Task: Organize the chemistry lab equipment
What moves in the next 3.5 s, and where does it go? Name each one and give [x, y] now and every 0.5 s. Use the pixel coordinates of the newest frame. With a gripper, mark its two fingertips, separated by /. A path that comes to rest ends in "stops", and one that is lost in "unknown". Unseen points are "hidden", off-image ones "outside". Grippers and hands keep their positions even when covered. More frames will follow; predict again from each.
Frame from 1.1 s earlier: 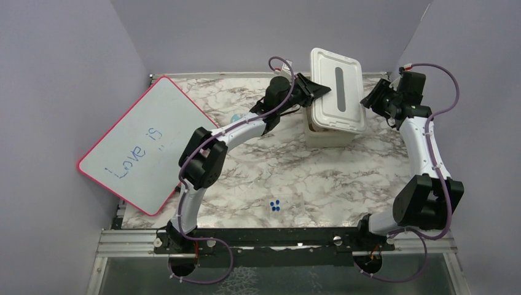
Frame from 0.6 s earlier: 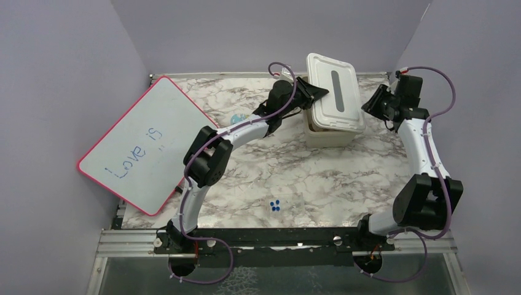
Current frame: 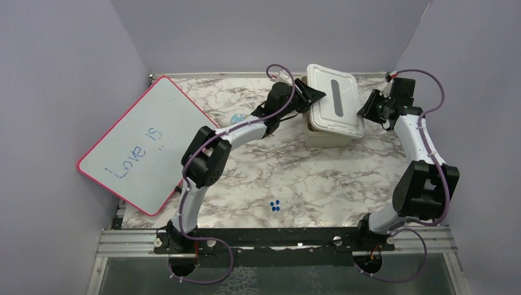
robot's left gripper: [318, 98]/[323, 93] [303, 94]/[313, 88] [293, 102]/[306, 97] [295, 106]/[303, 104] [295, 102]/[303, 101] [277, 86]/[295, 89] [227, 116]/[252, 121] [183, 132]/[212, 135]
robot's right gripper: [359, 114]/[364, 116] [358, 113]/[363, 114] [358, 112]/[361, 112] [358, 108]/[359, 109] [357, 108]/[361, 109] [346, 101]/[355, 103] [341, 125]/[364, 131] [368, 138]/[394, 146]

